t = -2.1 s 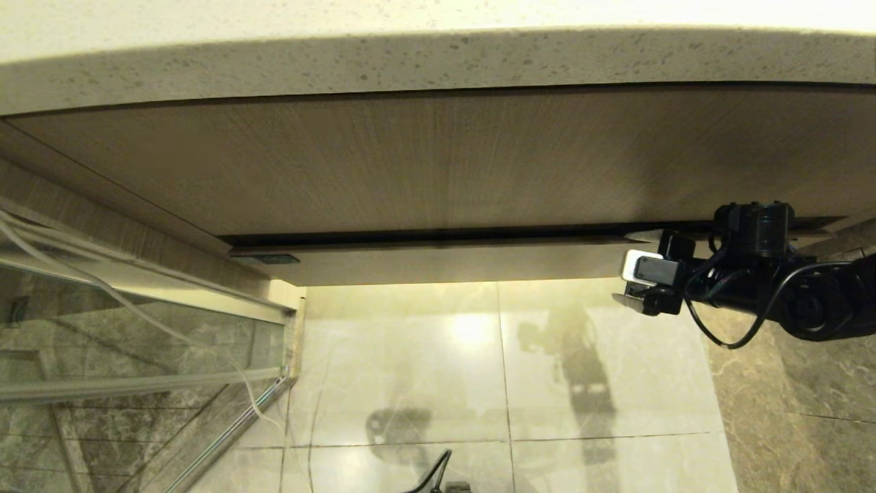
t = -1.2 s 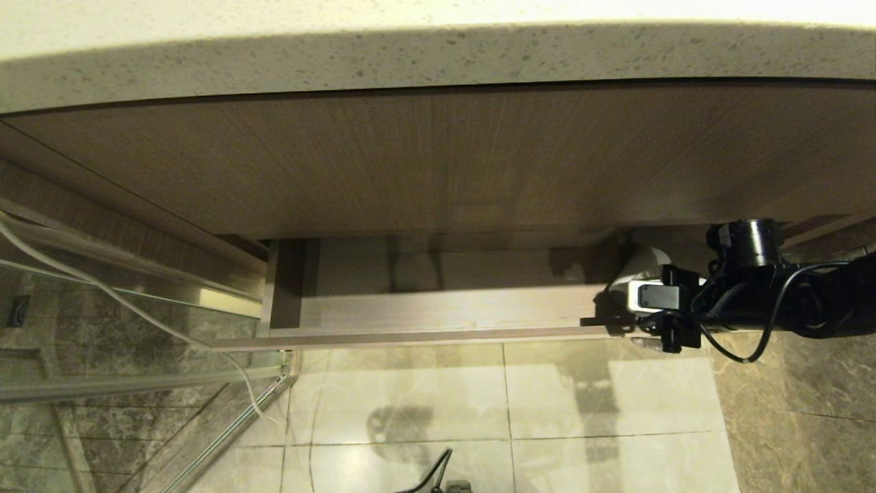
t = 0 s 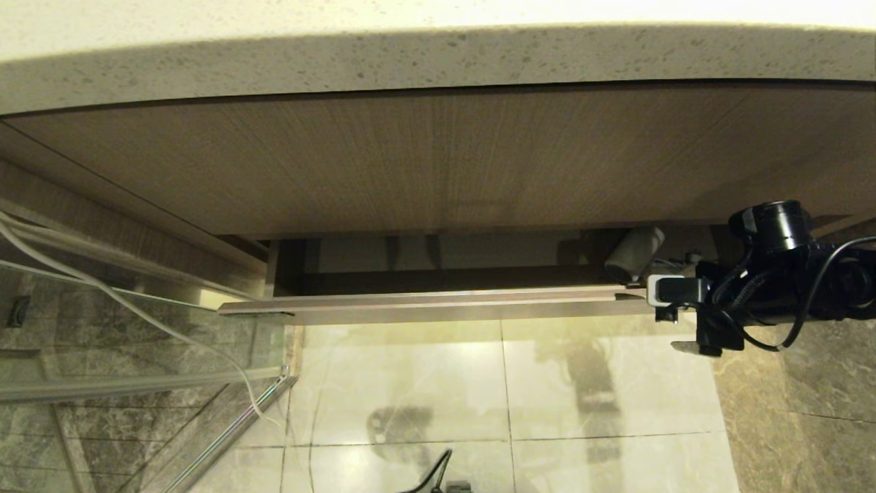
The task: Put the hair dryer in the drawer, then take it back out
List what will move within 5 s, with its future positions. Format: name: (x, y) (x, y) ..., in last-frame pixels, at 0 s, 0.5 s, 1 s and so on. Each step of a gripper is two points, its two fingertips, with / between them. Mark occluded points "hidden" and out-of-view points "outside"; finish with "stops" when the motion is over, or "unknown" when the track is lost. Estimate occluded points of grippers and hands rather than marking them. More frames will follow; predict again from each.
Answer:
wooden drawer: (521, 246) (523, 258) (524, 269) (526, 282) (529, 301) (531, 316) (533, 327) stops
white hair dryer: (654, 263) (657, 275) (660, 287) (664, 302) (671, 323) (676, 339) (678, 350) stops
robot's right gripper: (669, 335)/(668, 273) (680, 357)/(674, 291) (697, 372)/(687, 302) (749, 400)/(731, 315) (801, 383)/(800, 295) (846, 356)/(864, 279) (805, 352)/(822, 286) (766, 336)/(786, 281) (755, 356)/(772, 303) (731, 376)/(748, 329) (699, 371)/(716, 327)

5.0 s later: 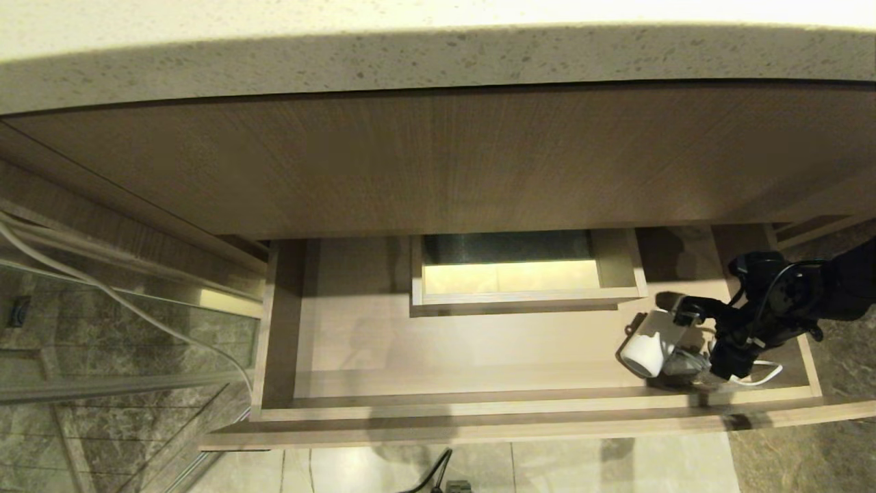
white hair dryer: (679, 352) (679, 352) (679, 352) (679, 353) (680, 358) (679, 353) (677, 348) (677, 341) (680, 328) (684, 318) (688, 313)
robot's right gripper: (699, 371)/(716, 327) (693, 377)/(711, 334) (681, 374)/(700, 335) (676, 382)/(696, 343) (675, 380)/(694, 342) (675, 375)/(693, 340) (681, 367)/(690, 350) (680, 360)/(689, 343) (678, 342)/(688, 326) (678, 329)/(688, 313) (682, 325)/(692, 309)

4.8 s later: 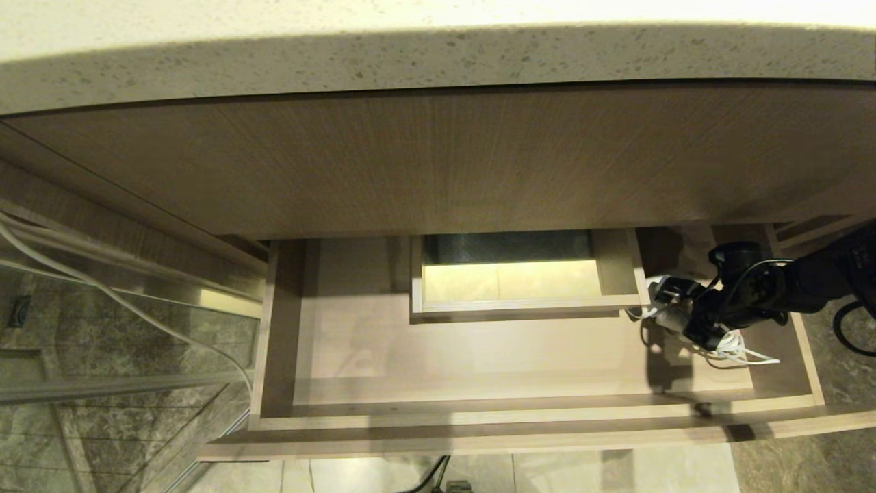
white hair dryer: (686, 316) (691, 307) (692, 306) (696, 301) (704, 293) (716, 284) (688, 304) stops
robot's right gripper: (681, 329)/(690, 312) (684, 320)/(694, 304) (687, 320)/(697, 303) (689, 317)/(698, 300) (690, 307)/(700, 289) (698, 300)/(707, 281) (709, 280)/(710, 279) (715, 293)/(716, 291) (707, 317)/(708, 316) (701, 321)/(701, 320) (701, 328)/(703, 323)

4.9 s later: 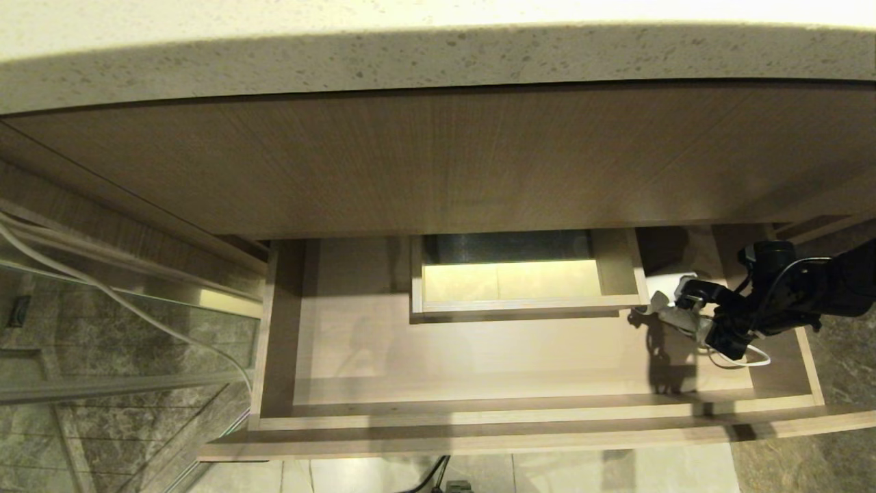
white hair dryer: (688, 304) (688, 304) (688, 304) (688, 304) (688, 304) (688, 304) (687, 307) (688, 307) (692, 300) (697, 290) (703, 282)
robot's right gripper: (700, 327)/(700, 326) (696, 330)/(708, 306) (689, 340)/(706, 306) (684, 345)/(703, 308) (679, 351)/(698, 314) (677, 353)/(697, 316) (681, 342)/(691, 325) (684, 338)/(693, 321) (690, 322)/(699, 305) (701, 310)/(710, 293) (712, 298)/(721, 282)

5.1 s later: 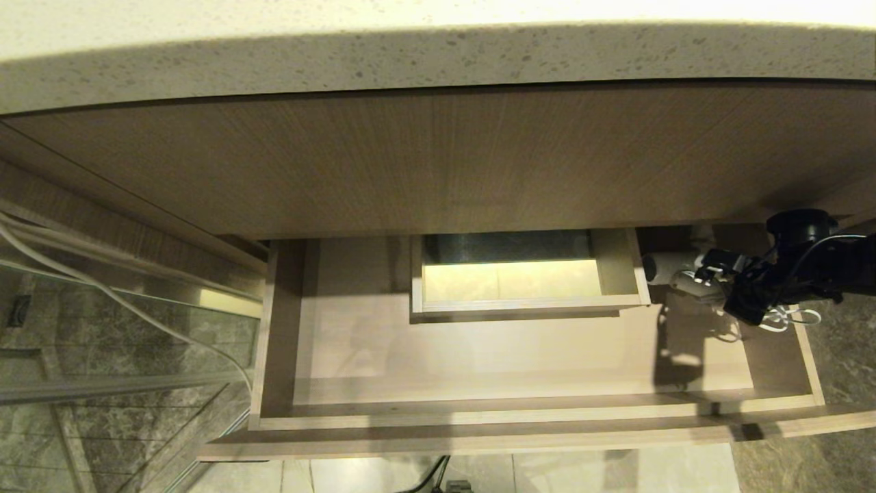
white hair dryer: (704, 281) (707, 288) (710, 296) (722, 292) (738, 292) (759, 287) (785, 273) (812, 265) (835, 252) (866, 221) (873, 192)
robot's right gripper: (714, 298)/(722, 281) (727, 294)/(732, 284) (743, 293)/(747, 283) (767, 289)/(771, 279) (805, 292)/(812, 280) (858, 278)/(867, 267) outside outside outside outside outside

